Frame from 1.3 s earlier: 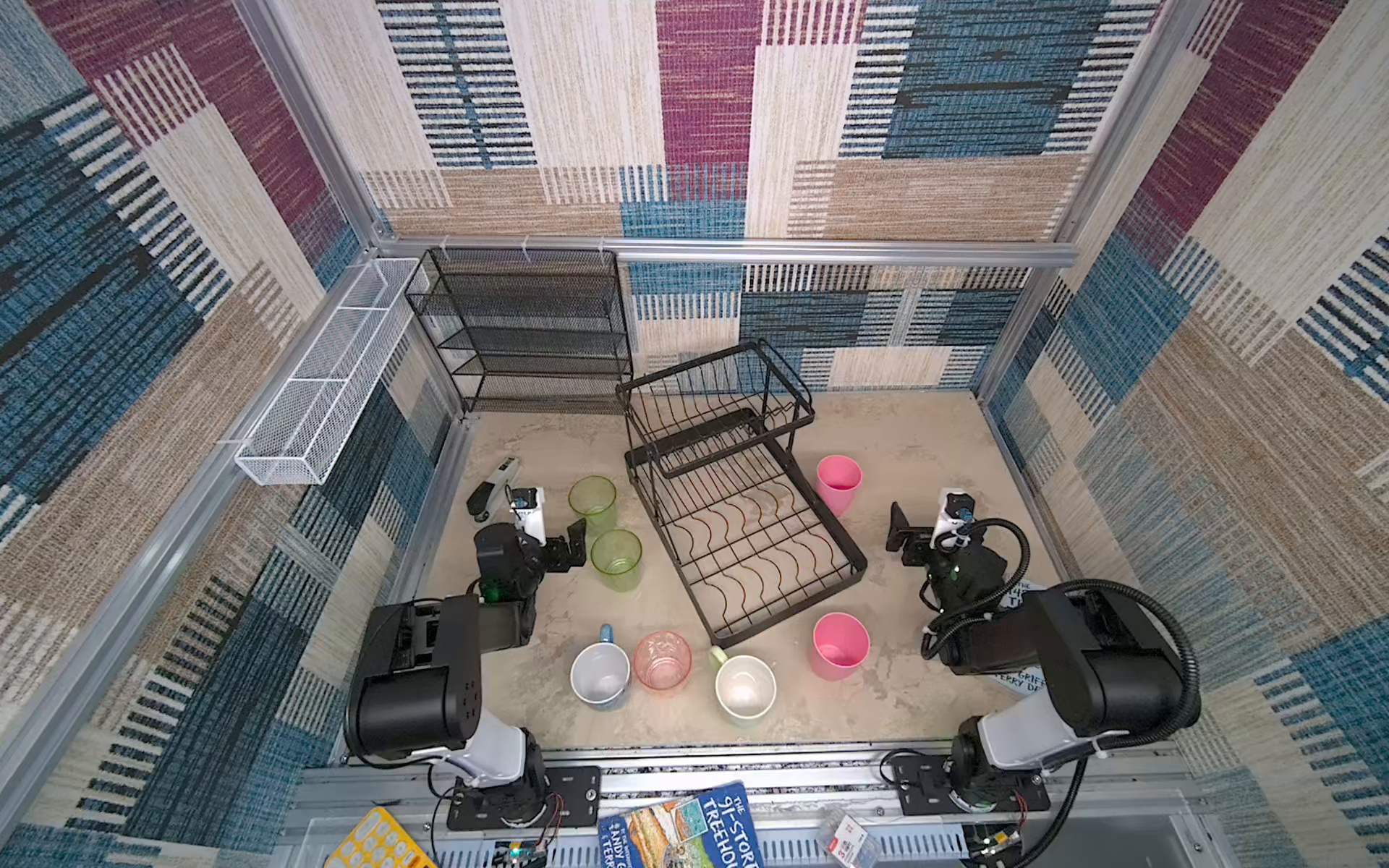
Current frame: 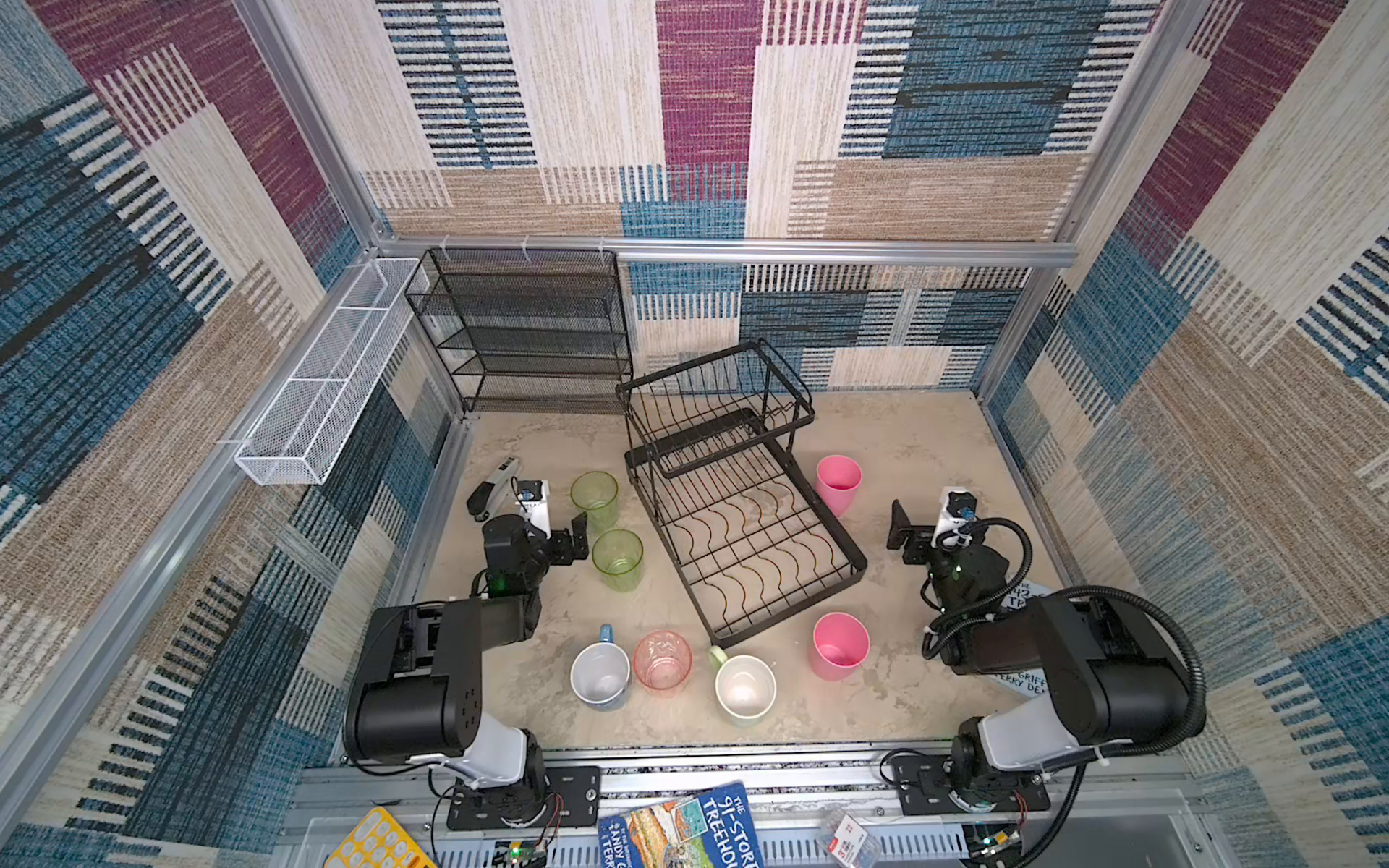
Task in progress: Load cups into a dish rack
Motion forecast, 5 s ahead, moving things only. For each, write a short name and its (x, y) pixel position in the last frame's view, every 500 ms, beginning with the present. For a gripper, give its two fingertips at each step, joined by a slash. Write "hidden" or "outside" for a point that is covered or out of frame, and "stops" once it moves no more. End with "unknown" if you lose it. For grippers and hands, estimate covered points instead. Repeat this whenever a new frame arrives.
pink plastic cup: (838, 484) (838, 484) (838, 484) (838, 484) (843, 492) (849, 499) (851, 501) (853, 504) (856, 493) (859, 427) (862, 362)
robot's left gripper: (534, 515)/(584, 516) (515, 493)/(568, 488) (519, 487)/(568, 475) (531, 500)/(583, 488) (536, 499)/(588, 490) (540, 500)/(590, 492) (544, 501)/(594, 492) (547, 497)/(598, 490) (549, 490)/(600, 487) (550, 476)/(601, 476) (583, 413)/(631, 411)
robot's right gripper: (896, 503)/(953, 504) (915, 482)/(973, 492) (916, 438)/(965, 455) (860, 432)/(898, 440) (848, 453)/(875, 457) (850, 462)/(878, 466) (856, 456)/(884, 460) (862, 485)/(890, 490) (863, 494)/(878, 496) (885, 474)/(888, 475) (934, 371)/(938, 372)

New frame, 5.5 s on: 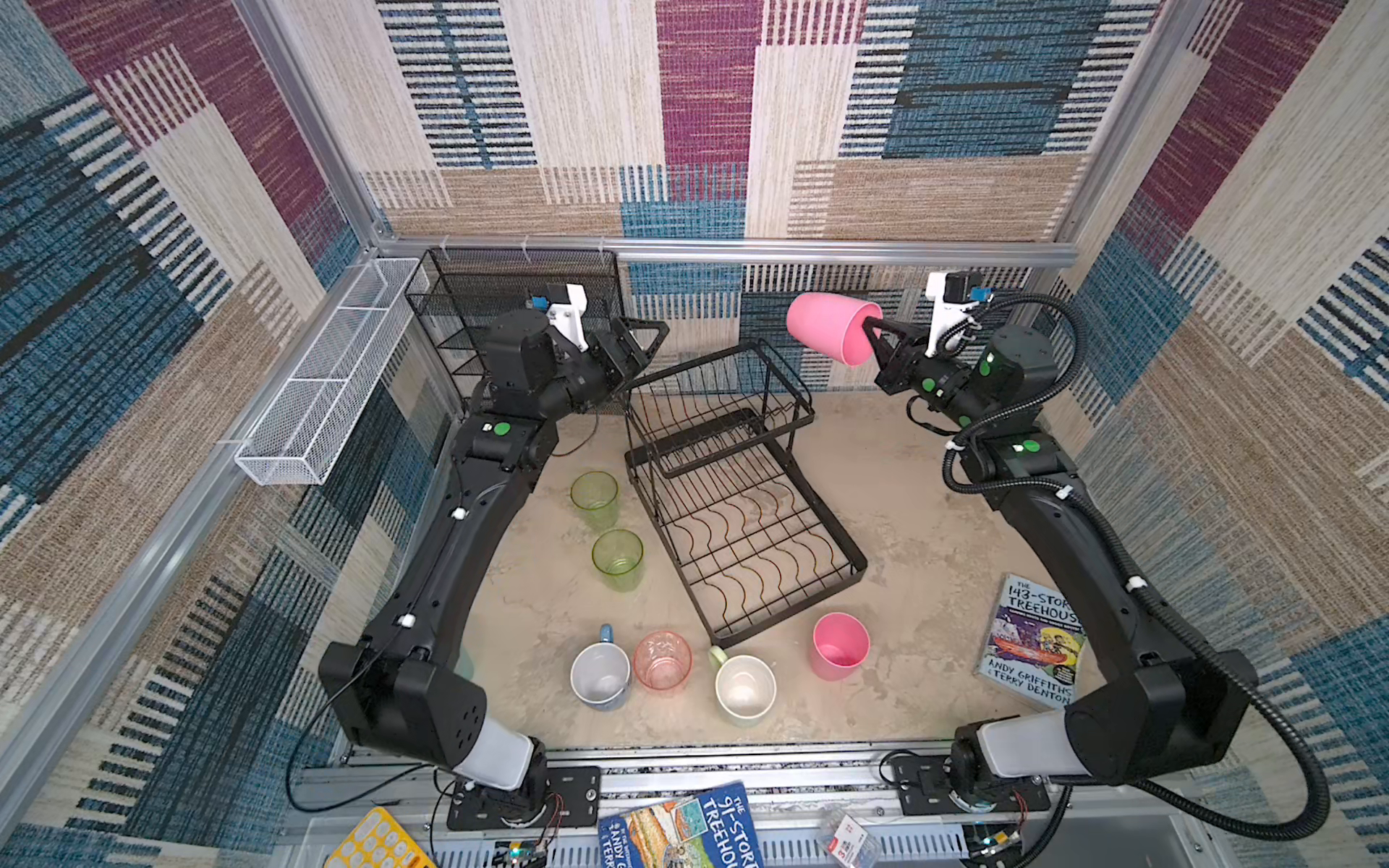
pink plastic cup: (833, 328) (792, 339) (775, 343) (760, 339) (744, 336) (729, 332) (738, 358) (745, 378) stops
robot's left gripper: (641, 354)/(667, 327) (703, 322)/(710, 280) (727, 335)/(729, 291) (738, 341)/(738, 298) (734, 337)/(734, 298) (715, 332)/(731, 301) (738, 336)/(777, 342) (730, 352)/(766, 370) (732, 353)/(767, 372) (727, 354)/(770, 377) (718, 335)/(768, 362)
robot's right gripper: (865, 321)/(867, 321) (821, 327)/(823, 326) (803, 329)/(804, 327) (776, 319)/(778, 318) (761, 318)/(768, 312) (768, 340)/(799, 322) (828, 369)/(869, 363) (839, 390)/(880, 386) (837, 392)/(879, 385) (835, 392)/(883, 383) (841, 389)/(893, 381)

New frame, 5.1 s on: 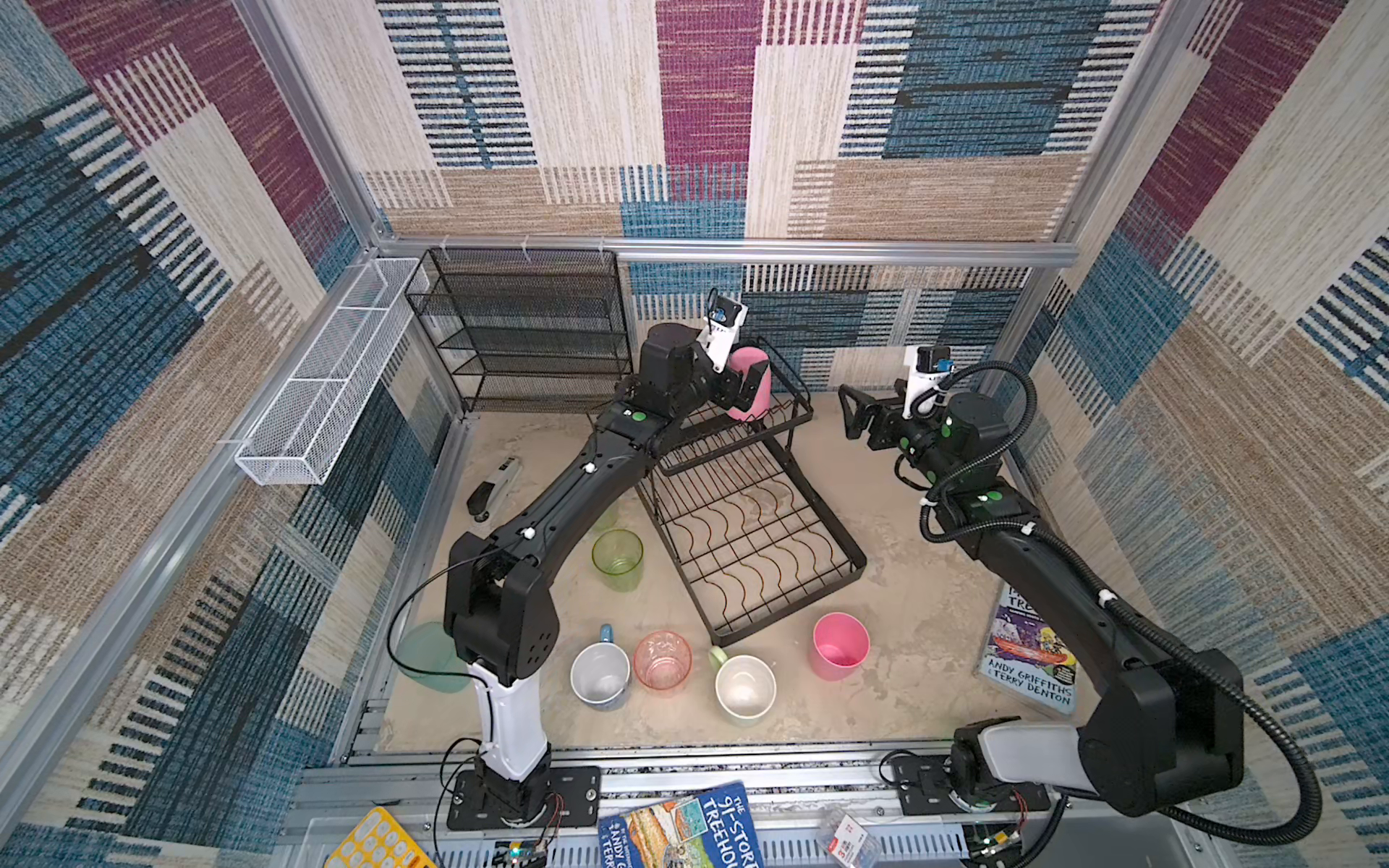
pink plastic cup: (840, 644) (840, 644) (840, 644) (840, 644) (840, 644) hidden (836, 644) hidden (796, 488) (779, 411) (745, 336)
robot's left gripper: (715, 334)/(766, 363) (674, 360)/(730, 386) (632, 417)/(690, 438) (625, 475)/(678, 499) (622, 477)/(675, 503) (622, 477)/(675, 503) (622, 477)/(675, 502) (618, 475)/(671, 500) (607, 469)/(662, 489) (595, 434)/(652, 439) (625, 392)/(656, 365)
robot's right gripper: (841, 389)/(894, 383) (821, 454)/(869, 450) (798, 529)/(838, 521) (793, 593)/(827, 585) (803, 652)/(832, 646) (805, 660)/(825, 655) (814, 642)/(817, 641) (813, 627)/(815, 626) (805, 536)/(808, 535) (772, 400)/(774, 399) (738, 348)/(740, 346)

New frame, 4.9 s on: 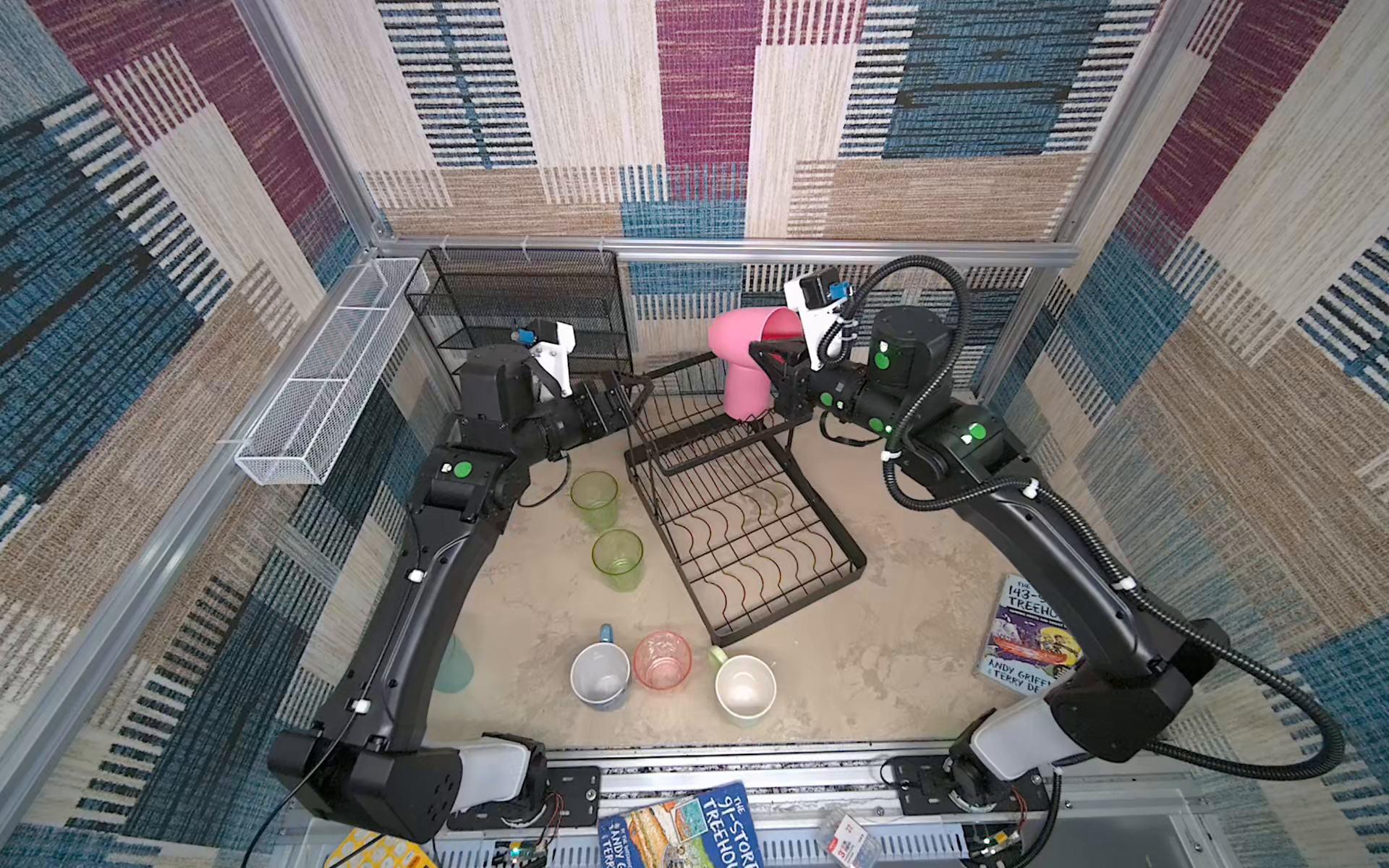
pink plastic cup: (753, 336) (724, 335) (704, 332) (698, 331) (694, 332) (693, 333) (691, 333) (686, 339) (684, 357) (694, 379) (691, 387)
robot's left gripper: (612, 403)/(652, 384) (650, 361)/(661, 319) (665, 342)/(661, 293) (673, 341)/(667, 293) (684, 342)/(678, 295) (692, 342)/(687, 297) (692, 338)/(687, 298) (685, 341)/(686, 303) (669, 347)/(694, 322) (675, 361)/(718, 359) (667, 366)/(711, 371)
robot's right gripper: (749, 349)/(752, 348) (724, 350)/(725, 348) (710, 353)/(711, 352) (704, 351)/(705, 349) (701, 353)/(703, 351) (696, 355)/(698, 353) (694, 359)/(698, 354) (694, 369)/(718, 340) (739, 368)/(770, 350) (769, 393)/(803, 380) (784, 409)/(818, 396)

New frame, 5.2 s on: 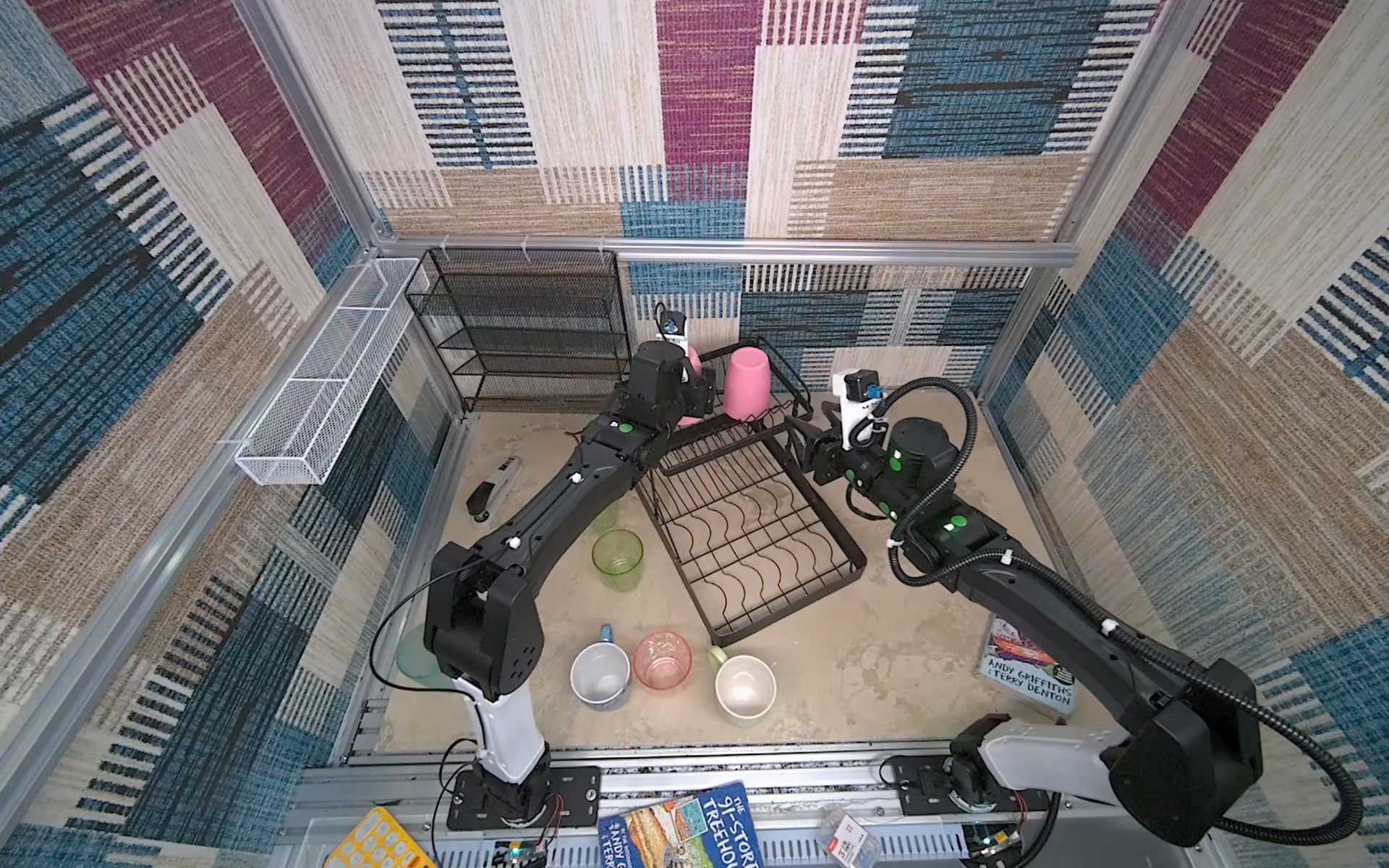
robot's left gripper: (665, 365)/(709, 370) (664, 373)/(708, 378) (668, 379)/(715, 385) (663, 380)/(719, 388) (662, 366)/(720, 375) (646, 348)/(707, 357) (579, 397)/(642, 394) (541, 484)/(602, 475) (543, 521)/(601, 509) (553, 534)/(609, 522) (559, 538)/(613, 526)
robot's right gripper: (786, 420)/(822, 406) (791, 428)/(828, 412) (789, 431)/(829, 414) (785, 433)/(832, 413) (783, 425)/(835, 403) (776, 426)/(824, 405) (722, 516)/(755, 487) (726, 611)/(747, 580) (746, 648)/(765, 621) (750, 667)/(769, 641) (752, 672)/(766, 654)

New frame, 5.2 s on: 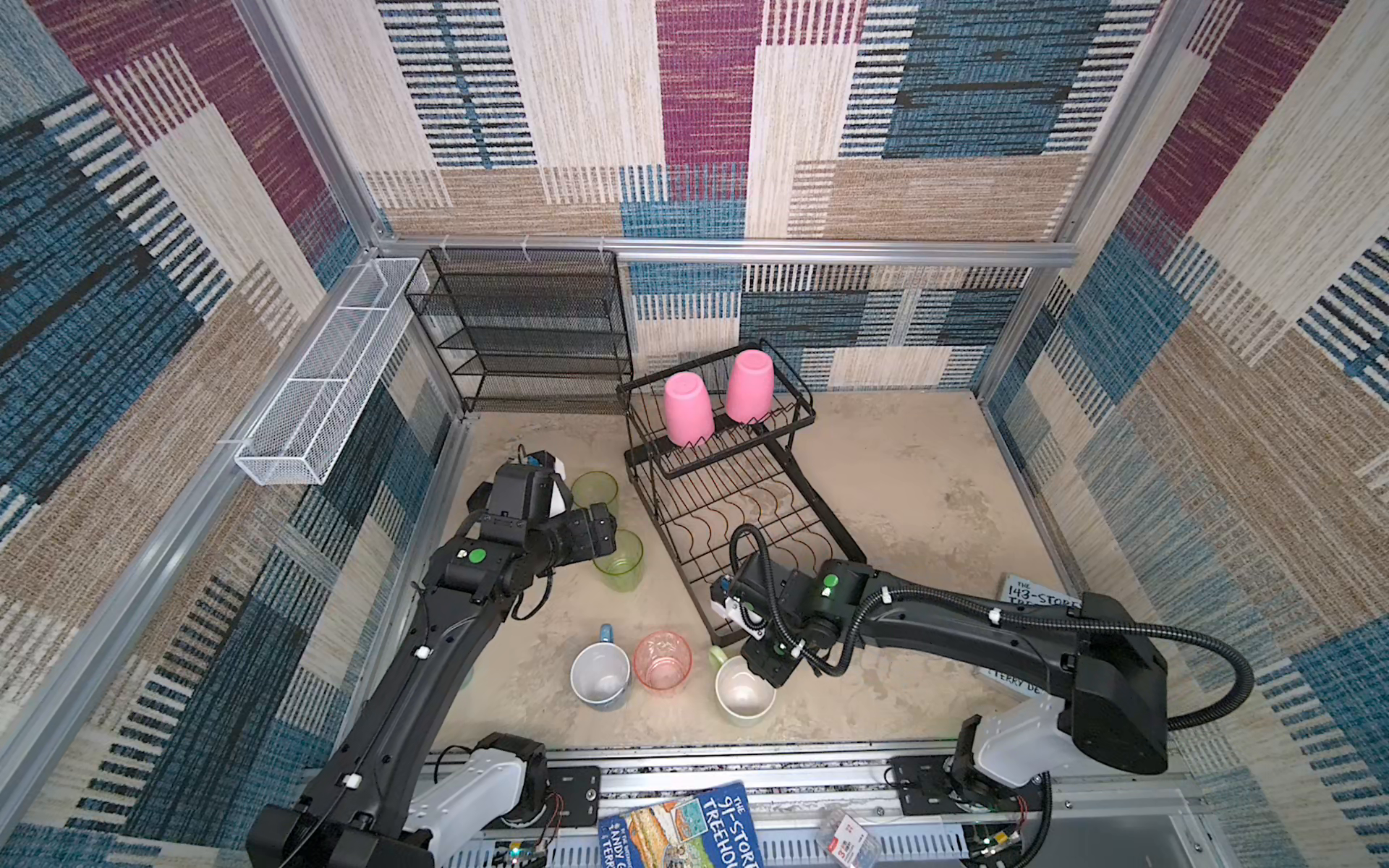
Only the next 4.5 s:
light green mug: (744, 686) (745, 676) (740, 651) (730, 609) (720, 566) (697, 553) (666, 561) (646, 557) (629, 550) (622, 546)
robot's left gripper: (560, 536)/(614, 523) (563, 538)/(614, 525) (563, 535)/(615, 522) (567, 536)/(617, 522) (579, 538)/(624, 519) (573, 531)/(617, 502) (550, 542)/(594, 505) stops
robot's right gripper: (752, 670)/(763, 656) (757, 663)/(761, 658) (753, 636)/(757, 632) (752, 592)/(756, 588) (750, 542)/(754, 538) (723, 531)/(727, 527) (687, 543)/(690, 538) (661, 535)/(663, 531) (644, 533)/(647, 529) (639, 532)/(641, 528)

